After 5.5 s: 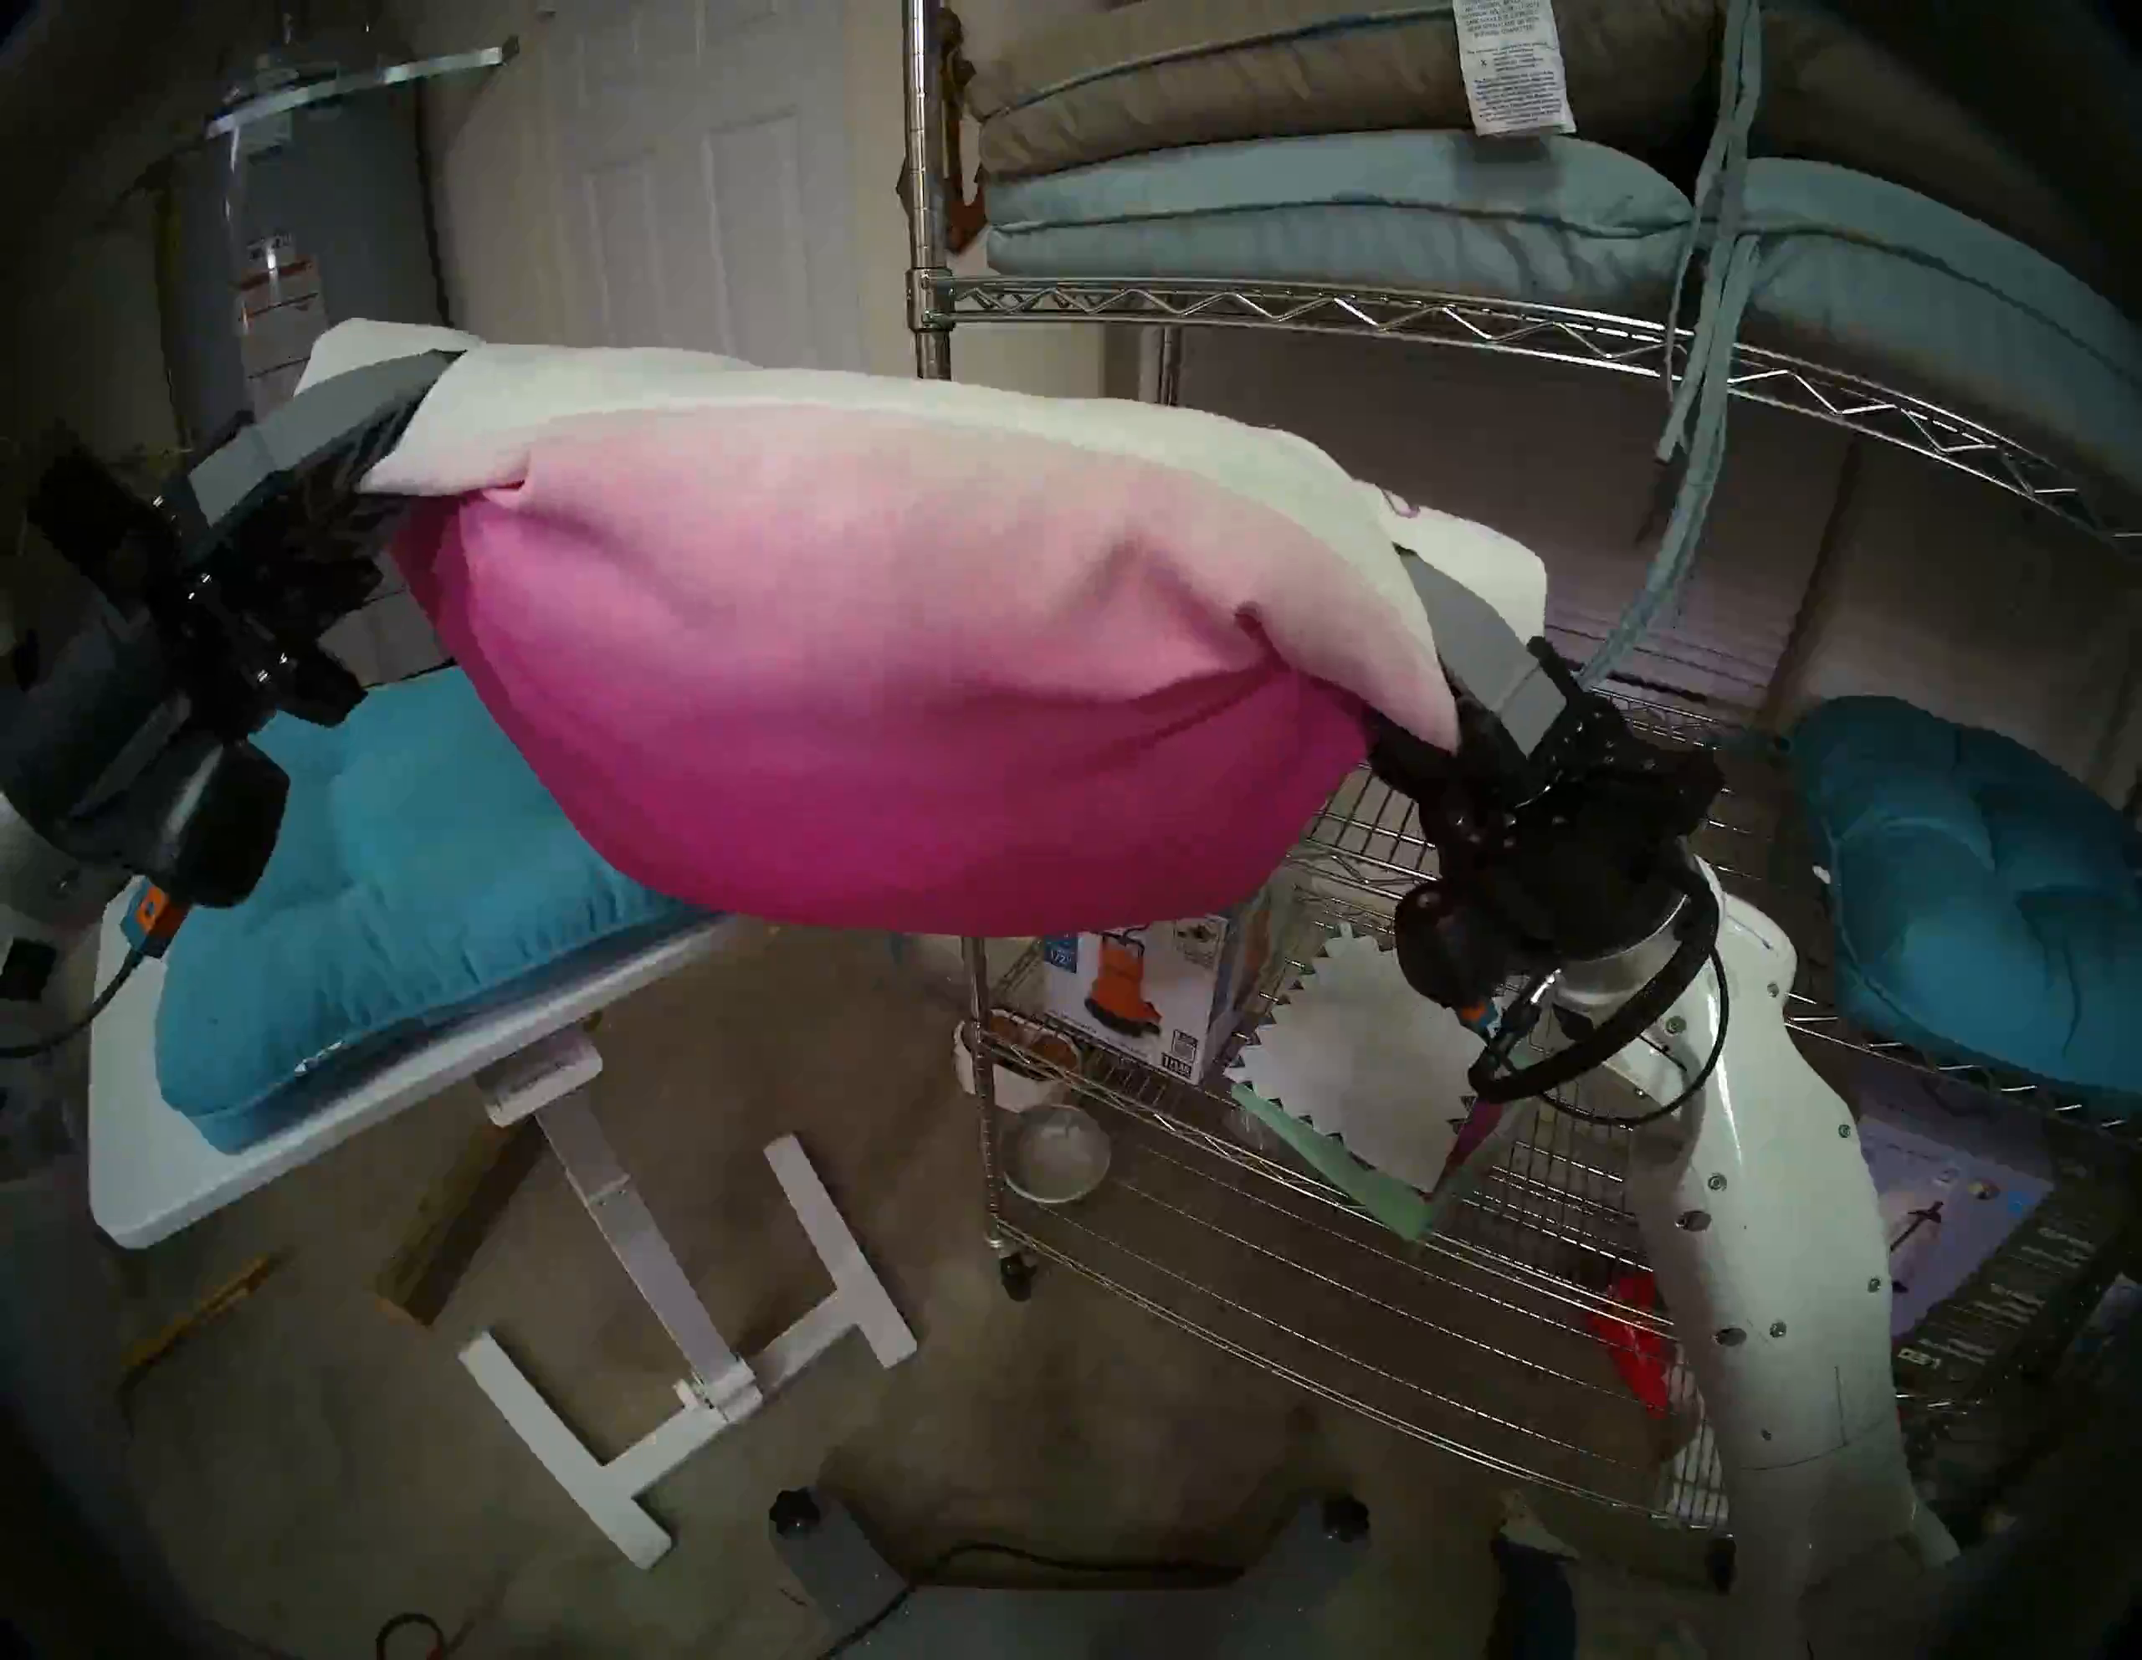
white and pink flamingo cushion: [927, 629] [947, 636] [990, 651] [1072, 655] [1084, 655] [1050, 682] [1015, 710] [1017, 738] [1083, 763] [1129, 770] [1127, 764]
robot's left gripper: [464, 369]/[474, 384] [562, 394]/[565, 408] [691, 388]/[691, 401] [822, 351]/[821, 364] [803, 309]/[802, 321] [752, 316]/[751, 327] [728, 387]/[727, 397] [758, 433]/[757, 443] [921, 460]/[920, 467] [959, 475]/[958, 481] [957, 481]/[956, 487]
robot's right gripper: [1384, 553]/[1360, 557] [1326, 485]/[1311, 496] [1361, 490]/[1350, 501] [1476, 458]/[1464, 469] [1487, 441]/[1475, 453] [1404, 435]/[1395, 447] [1312, 491]/[1306, 502] [1269, 525]/[1266, 535] [1342, 558]/[1340, 568] stops

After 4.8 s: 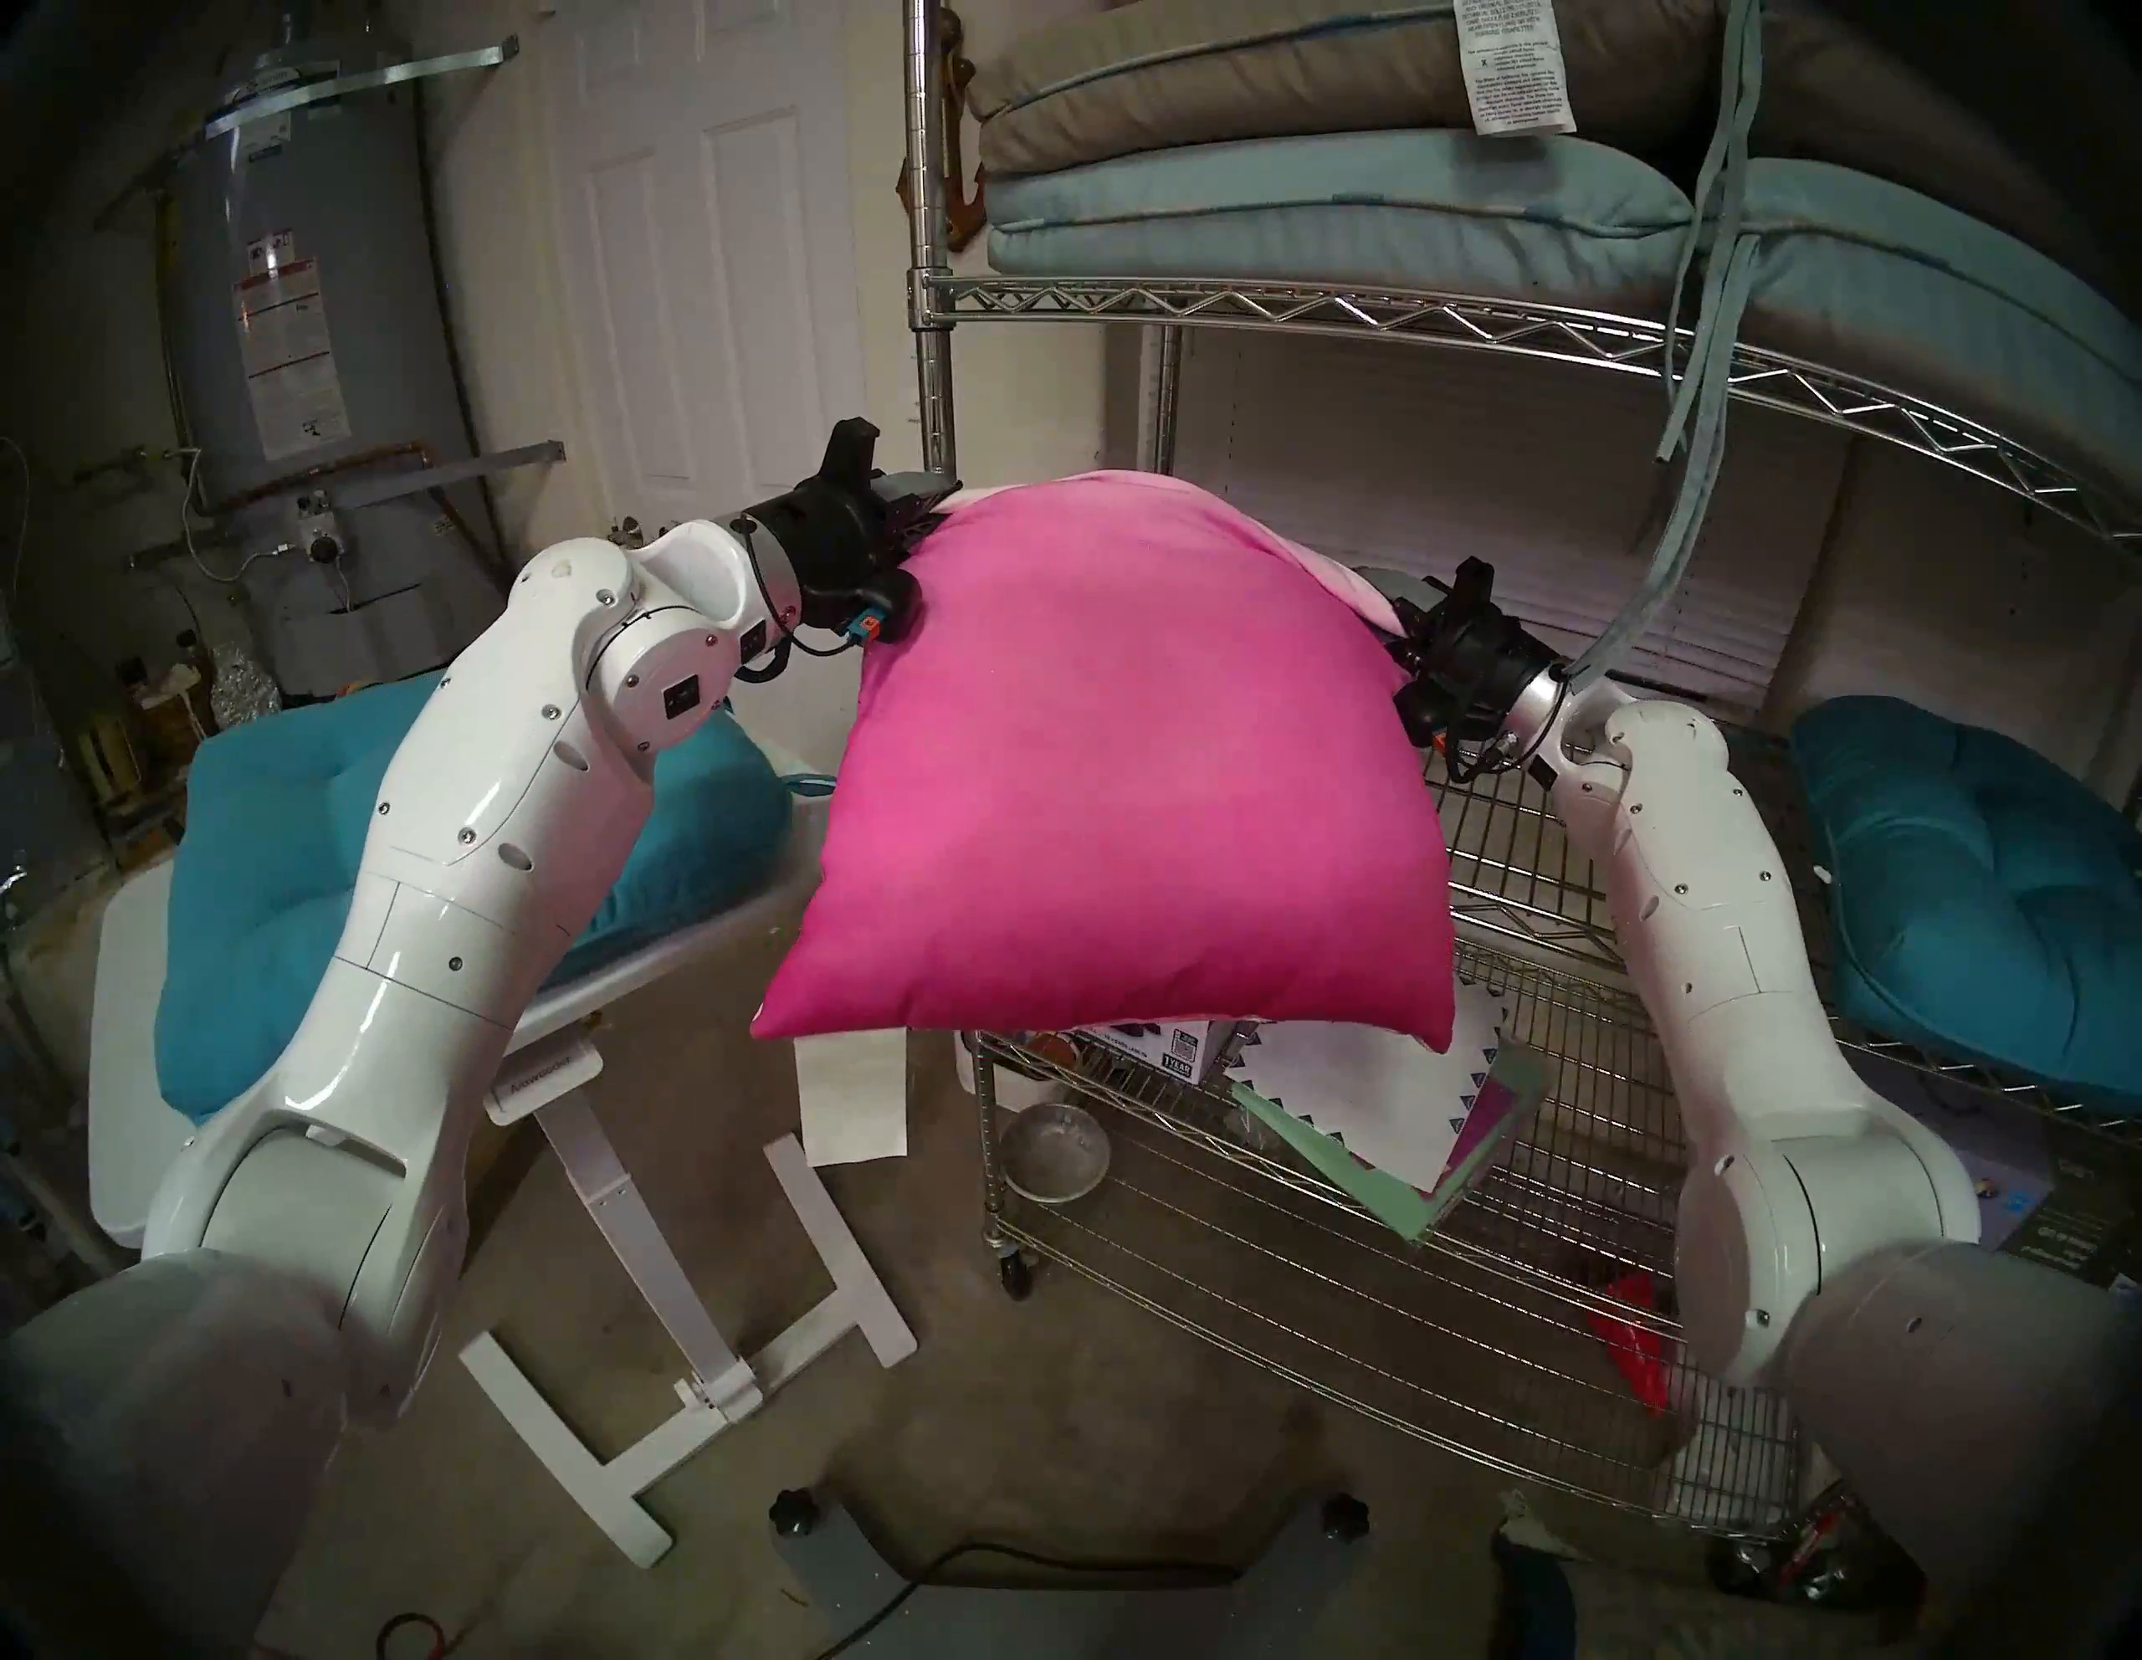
white and pink flamingo cushion: [1125, 766] [1131, 760] [1192, 743] [1270, 729] [1337, 727] [1344, 727] [1316, 638] [1278, 627] [1240, 642] [1202, 656] [1214, 661]
robot's left gripper: [951, 478]/[950, 484] [981, 484]/[979, 490] [1028, 488]/[1026, 494] [1100, 491]/[1097, 496] [1132, 510]/[1130, 516] [1137, 522]/[1134, 527] [1118, 403]/[1116, 409] [1019, 396]/[1017, 401] [999, 449]/[999, 452] [1008, 465]/[1007, 468] [1025, 468]/[1024, 471]
robot's right gripper: [1357, 561]/[1355, 571] [1359, 577]/[1358, 588] [1391, 578]/[1390, 589] [1459, 540]/[1459, 551] [1495, 530]/[1497, 540] [1494, 550]/[1496, 561] [1506, 411]/[1506, 422] [1378, 393]/[1377, 405] [1336, 453]/[1333, 463] [1346, 465]/[1343, 475] [1366, 473]/[1364, 482]

